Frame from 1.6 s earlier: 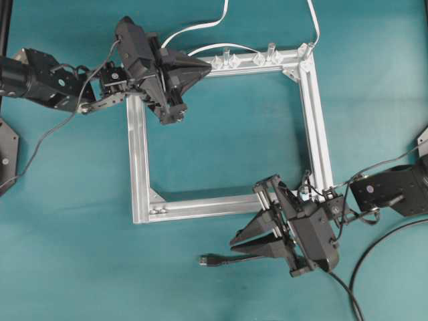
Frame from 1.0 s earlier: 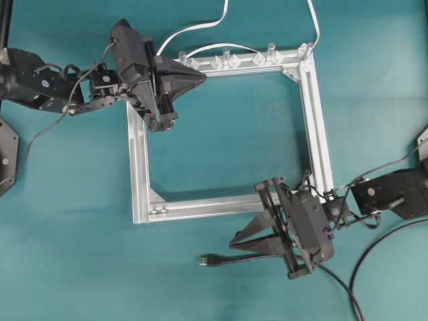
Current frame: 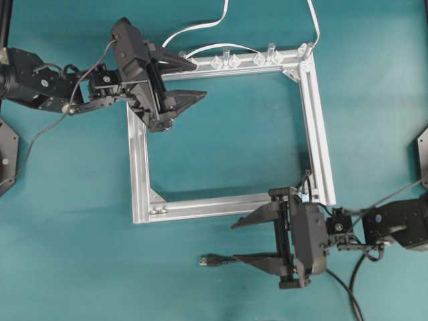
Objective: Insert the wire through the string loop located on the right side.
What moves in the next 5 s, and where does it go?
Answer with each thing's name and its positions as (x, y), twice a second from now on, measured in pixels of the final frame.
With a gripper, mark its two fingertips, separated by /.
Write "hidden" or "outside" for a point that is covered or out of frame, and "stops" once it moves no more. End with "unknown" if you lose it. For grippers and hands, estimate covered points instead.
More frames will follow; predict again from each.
black USB cable: (324, 269) (324, 269) (324, 269) (324, 269) (324, 269) (324, 269) (324, 269) (328, 266) (334, 259) (338, 257) (347, 253)
robot's left gripper: (193, 63)/(206, 97) (193, 63)/(206, 97) (191, 65)/(204, 98) (193, 70)/(205, 104) (194, 77)/(205, 111) (192, 78)/(204, 112) stops
robot's right gripper: (236, 262)/(233, 225) (232, 266)/(231, 228) (229, 281)/(228, 245) (225, 282)/(225, 247) (223, 275)/(224, 241) (219, 260)/(219, 252) (220, 261)/(220, 253) (225, 260)/(225, 252) (231, 254)/(230, 245) (232, 254)/(232, 245) (246, 253)/(245, 244)

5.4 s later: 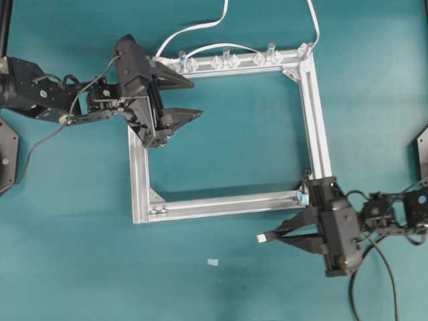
black USB cable: (370, 242) (380, 239) (385, 236) (387, 234) (387, 234) (387, 234) (388, 234) (386, 235) (383, 236) (380, 238) (379, 238)
robot's right gripper: (278, 240)/(276, 232) (307, 233)/(305, 225) (343, 214)/(341, 206) (349, 191)/(347, 183) (344, 189)/(343, 181) (343, 189)/(342, 182) (343, 190)/(342, 182) (337, 190)/(336, 182) (324, 192)/(323, 184) (314, 192)/(314, 184) (311, 189)/(311, 181)

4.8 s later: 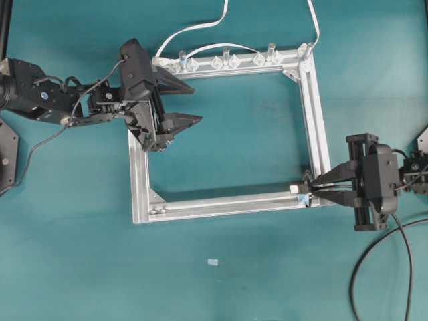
robot's left gripper: (190, 88)/(201, 122) (204, 101)/(212, 136) (204, 152)/(205, 189) (203, 153)/(206, 190) (239, 159)/(244, 195) (285, 169)/(291, 206) (295, 184)/(299, 221) (299, 175)/(302, 211) (300, 188)/(300, 202) (298, 189)/(299, 203) (298, 191)/(299, 204)

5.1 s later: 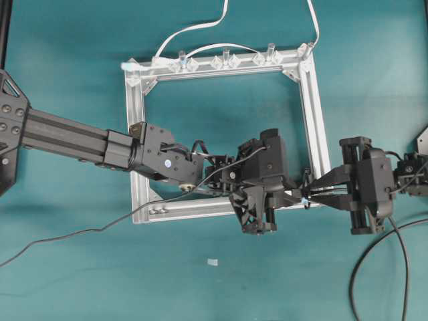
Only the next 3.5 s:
black USB cable: (376, 240) (373, 241) (364, 230) (345, 224) (322, 222) (313, 215) (308, 208) (306, 206)
robot's left gripper: (297, 192)/(299, 205) (294, 196)/(295, 209) (276, 193)/(277, 206) (235, 186)/(235, 199) (187, 179)/(187, 193) (147, 179)/(148, 192) (113, 197)/(114, 210) (107, 194)/(110, 213)
robot's right gripper: (308, 195)/(308, 187) (318, 204)/(315, 174) (337, 199)/(334, 169) stops

